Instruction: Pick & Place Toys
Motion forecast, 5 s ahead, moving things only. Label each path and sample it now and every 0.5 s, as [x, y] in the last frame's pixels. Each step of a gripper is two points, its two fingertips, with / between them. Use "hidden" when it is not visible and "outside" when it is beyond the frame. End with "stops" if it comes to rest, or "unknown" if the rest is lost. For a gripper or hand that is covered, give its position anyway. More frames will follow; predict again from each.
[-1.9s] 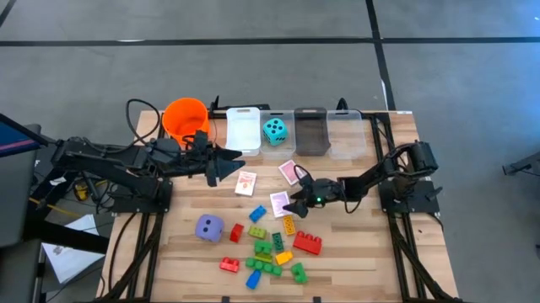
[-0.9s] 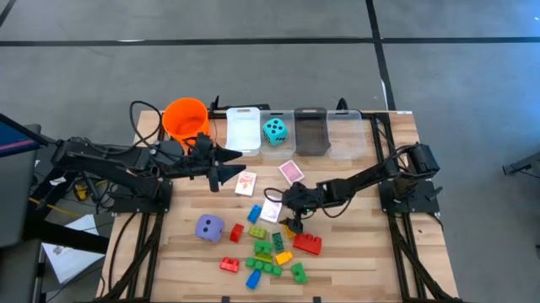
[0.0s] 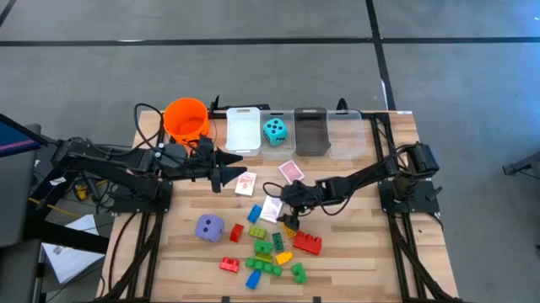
robot's right gripper: [276, 219]/[281, 201] [276, 222]/[278, 203] [281, 218]/[284, 198] [282, 220]/[293, 205] [288, 228]/[302, 216] [287, 234]/[303, 224] [285, 228]/[304, 220] [283, 238]/[301, 226] [282, 240]/[300, 228] [288, 232]/[293, 228] [297, 191]/[303, 187]

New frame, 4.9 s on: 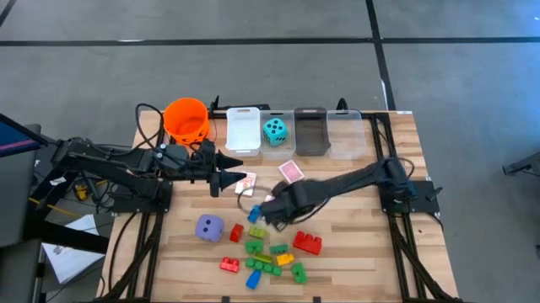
yellow rectangular brick: hidden hidden [321, 110] [312, 112] [304, 121] stops
robot's left gripper: [244, 162]/[247, 174] [245, 147]/[248, 156] [246, 145]/[248, 153] [246, 146]/[247, 152] [246, 139]/[246, 144] [253, 142]/[255, 152] [253, 158]/[255, 173] [266, 179]/[265, 195] [287, 192]/[289, 208] [283, 178]/[285, 194] [260, 143]/[262, 159]
robot's right gripper: [291, 207]/[297, 202] [321, 134]/[329, 130] [324, 118]/[330, 114] [308, 118]/[316, 113] [303, 131]/[313, 121] [296, 153]/[308, 144] [291, 193]/[304, 187] [299, 202]/[313, 188] [320, 213]/[332, 197] [337, 221]/[349, 210] [319, 226]/[327, 218]

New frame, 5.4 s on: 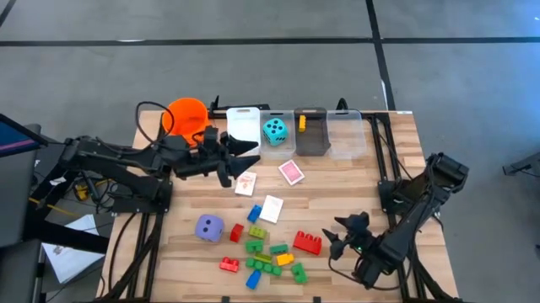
large red brick: [307, 242] [307, 242] [307, 242] [307, 242] [305, 242] [303, 240] [303, 240] [303, 240] [303, 237] [303, 224] [303, 172]
robot's left gripper: [259, 145]/[261, 157] [271, 148]/[272, 157] [282, 153]/[282, 160] [280, 152]/[281, 159] [281, 159]/[280, 167] [281, 161]/[280, 169] [281, 161]/[280, 169] [281, 161]/[280, 169] [281, 161]/[280, 169] [281, 161]/[280, 169] [275, 149]/[272, 160]
robot's right gripper: [323, 229]/[334, 218] [340, 255]/[344, 239] [329, 244]/[335, 228] [317, 259]/[321, 242] [314, 260]/[318, 242] [312, 259]/[318, 238] [312, 252]/[318, 231] [309, 256]/[313, 234] [308, 250]/[312, 236] [307, 236]/[312, 222] [296, 180]/[307, 171]

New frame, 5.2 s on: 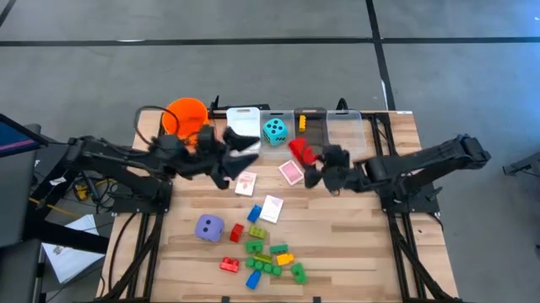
large red brick: [303, 151] [327, 128] [340, 129] [346, 141] hidden [351, 142] stops
robot's left gripper: [260, 138]/[258, 153] [226, 119]/[232, 133] [233, 121]/[239, 133] [243, 130]/[249, 141] [242, 130]/[249, 142] [249, 165]/[254, 178] [257, 208]/[265, 218] [249, 226]/[265, 232] [243, 219]/[260, 225] [242, 211]/[259, 217] [241, 210]/[258, 216]
robot's right gripper: [303, 161]/[315, 155] [335, 138]/[350, 135] [340, 128]/[355, 125] [338, 131]/[357, 127] [304, 154]/[319, 144] [300, 175]/[313, 162] [307, 186]/[318, 171] [316, 193]/[322, 173] [316, 193]/[321, 173] [315, 190]/[322, 170] [314, 186]/[321, 167]

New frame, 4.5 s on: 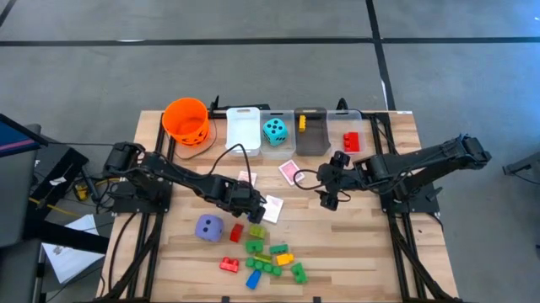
robot's left gripper: [242, 211]/[259, 217] [241, 210]/[258, 216] [244, 210]/[260, 217] [243, 214]/[259, 221] [245, 213]/[261, 219] [250, 212]/[264, 218] [267, 194]/[280, 204] [263, 198]/[275, 212] [254, 204]/[267, 216] [248, 215]/[263, 225] [245, 214]/[260, 224]

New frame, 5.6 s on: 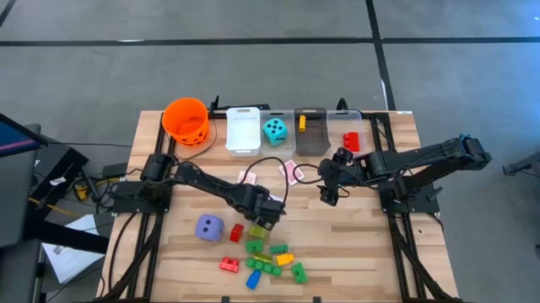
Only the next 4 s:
blue brick: hidden hidden hidden hidden [288, 129] [308, 125] [321, 154] [325, 215] [326, 227]
robot's left gripper: [250, 211]/[261, 217] [251, 216]/[261, 221] [260, 209]/[266, 212] [262, 160]/[267, 162] [294, 125]/[297, 126] [309, 126]/[312, 124] [317, 124]/[325, 119] [326, 142]/[328, 144] [320, 190]/[325, 208]
robot's right gripper: [318, 186]/[325, 167] [318, 186]/[325, 167] [318, 184]/[326, 166] [326, 171]/[335, 151] [342, 156]/[352, 137] [346, 155]/[356, 137] [346, 158]/[355, 139] [347, 169]/[355, 151] [341, 182]/[349, 163]

